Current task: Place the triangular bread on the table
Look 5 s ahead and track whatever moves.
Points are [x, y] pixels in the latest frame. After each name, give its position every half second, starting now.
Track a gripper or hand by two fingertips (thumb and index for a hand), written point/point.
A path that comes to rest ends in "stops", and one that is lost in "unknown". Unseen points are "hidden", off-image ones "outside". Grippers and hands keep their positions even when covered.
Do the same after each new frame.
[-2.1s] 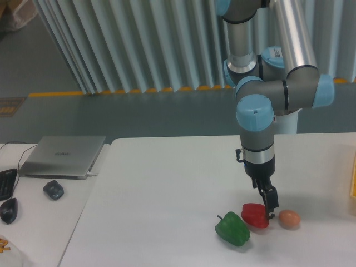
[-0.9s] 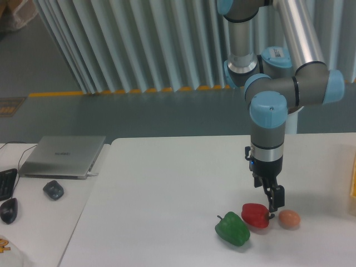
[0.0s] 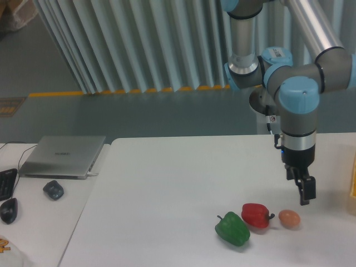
gripper: [305, 204]/[292, 181] [312, 203]/[300, 179] [313, 203]/[301, 179] [327, 198]/[314, 174] outside outside outside outside outside outside outside

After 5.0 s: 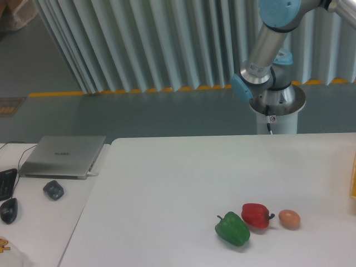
triangular bread: hidden hidden hidden hidden [355, 174] [346, 183] [325, 195] [299, 194] [275, 186] [268, 190] [266, 196]
human hand: outside outside outside outside outside outside outside outside [1, 203]/[5, 196] [5, 201]/[10, 193] [7, 201]/[13, 193]
gripper: outside outside outside outside outside [350, 184]/[345, 177] [325, 197]/[319, 190] [297, 195]/[293, 188] [272, 186]/[269, 179] [267, 193]/[260, 168] [271, 199]/[263, 175]

